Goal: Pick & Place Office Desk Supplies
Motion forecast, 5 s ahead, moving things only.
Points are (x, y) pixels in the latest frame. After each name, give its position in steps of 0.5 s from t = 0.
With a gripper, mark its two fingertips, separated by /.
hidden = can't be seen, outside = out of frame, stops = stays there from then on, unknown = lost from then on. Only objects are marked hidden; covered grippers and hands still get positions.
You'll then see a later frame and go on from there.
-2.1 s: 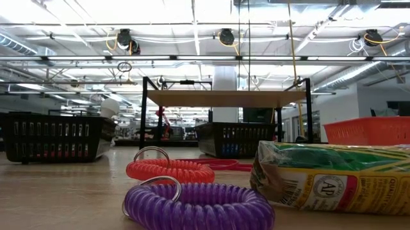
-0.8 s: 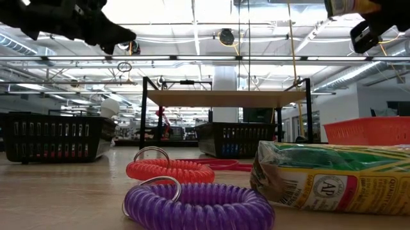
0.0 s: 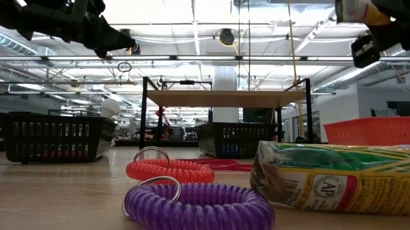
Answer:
yellow wrapped pack with barcode: (363, 11) (363, 8) (359, 15) (349, 13) (346, 9) (361, 32) (371, 65) (382, 98) (386, 117) (386, 123) hidden
robot's right gripper: (370, 25)/(362, 31) (370, 22)/(362, 29) (370, 15)/(361, 22) outside/(353, 6) outside/(344, 4) (371, 40)/(367, 45) (369, 69)/(365, 73) (373, 98)/(369, 102) (384, 126)/(379, 130) (382, 125)/(373, 134) (376, 116)/(365, 130)

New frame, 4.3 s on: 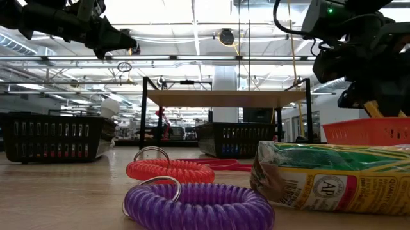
robot's left gripper: (137, 44)/(137, 43) (137, 44)/(137, 43) (137, 43)/(137, 42) (136, 46)/(136, 46) (135, 50)/(135, 49) (119, 35)/(119, 35) (117, 32)/(117, 32) (114, 34)/(114, 34) (111, 31)/(110, 31) (111, 35)/(111, 35) (112, 45)/(112, 45)
robot's right gripper: (384, 126)/(377, 132) (383, 123)/(371, 136) (355, 116)/(345, 120) (312, 51)/(301, 61) outside/(312, 3) (323, 16)/(323, 16) (325, 23)/(325, 23) (323, 38)/(323, 38) (326, 36)/(326, 36) (321, 36)/(321, 36) (321, 37)/(321, 37)

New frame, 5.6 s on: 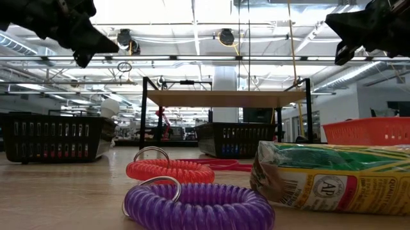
robot's left gripper: (119, 48)/(119, 48) (144, 18)/(144, 18) (185, 34)/(185, 33) (218, 39)/(218, 38) (195, 98)/(185, 88) (169, 143)/(146, 142) (184, 144)/(161, 155) (202, 134)/(177, 145) (206, 127)/(170, 140) (184, 148)/(138, 163) (176, 193)/(154, 203)
robot's right gripper: (326, 29)/(326, 29) (326, 28)/(326, 28) (312, 45)/(312, 45) (310, 57)/(310, 57) (313, 47)/(313, 47) (317, 46)/(317, 46) (320, 41)/(320, 41) (319, 54)/(319, 54) (319, 61)/(319, 61) (321, 53)/(321, 53) (325, 49)/(325, 49)

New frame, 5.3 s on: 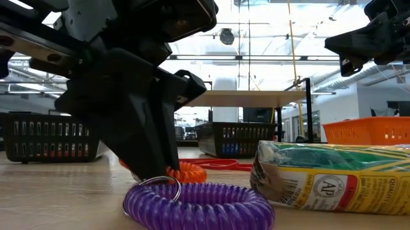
red rubber band: (205, 163) (205, 163) (205, 163) (205, 163) (205, 163) hidden hidden (90, 3) (91, 27) (91, 37) (90, 42)
robot's left gripper: (166, 200)/(162, 202) (169, 164)/(138, 167) (212, 107)/(199, 105) (196, 150)/(194, 153) (188, 180)/(187, 182) (184, 40)/(184, 40) outside outside (94, 15)/(94, 15) (90, 19)/(90, 19) (88, 27)/(88, 27)
robot's right gripper: (325, 50)/(325, 50) (325, 50)/(325, 50) (328, 48)/(328, 48) (331, 44)/(331, 44) (331, 42)/(331, 42) (331, 38)/(331, 38) (331, 24)/(331, 24) (335, 6)/(335, 6) (336, 21)/(336, 21) (330, 22)/(330, 22) (328, 30)/(328, 30)

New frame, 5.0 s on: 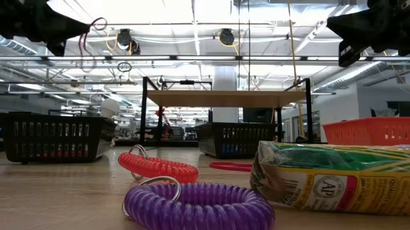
red rubber band: (90, 42) (78, 3) (88, 14) (74, 51) (62, 83) (62, 101) (67, 112) (79, 112) (79, 113) hidden hidden
robot's left gripper: (88, 27)/(88, 27) outside outside (88, 31)/(88, 31) (75, 78)/(75, 78) (70, 105)/(70, 105) (71, 109)/(68, 108) (87, 102)/(66, 98) (88, 97)/(74, 87) (85, 94)/(58, 78) (81, 90)/(60, 86)
robot's right gripper: (328, 30)/(328, 30) (328, 31)/(328, 31) (327, 32)/(327, 32) (328, 32)/(328, 32) (327, 31)/(327, 31) (327, 32)/(327, 32) (327, 32)/(327, 32) (327, 33)/(327, 33) (327, 36)/(327, 36) (327, 41)/(327, 41) (327, 43)/(327, 43)

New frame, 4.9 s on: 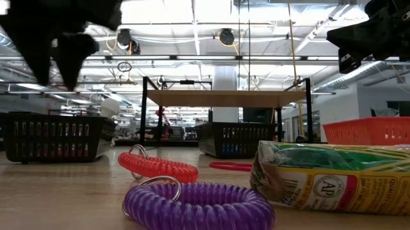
robot's left gripper: (76, 92)/(52, 87) (74, 101)/(48, 113) (93, 53)/(77, 54) outside (101, 2)/(100, 2) (92, 32)/(92, 32) (95, 63)/(94, 63) (94, 63)/(94, 63) (97, 66)/(96, 65) stops
robot's right gripper: (327, 43)/(327, 43) (329, 41)/(329, 41) (329, 41)/(329, 41) (329, 35)/(329, 35) (325, 37)/(325, 37) (321, 47)/(321, 47) (315, 36)/(315, 36) (281, 12)/(281, 12) (228, 52)/(228, 52) (162, 110)/(164, 111) (163, 145)/(163, 142)

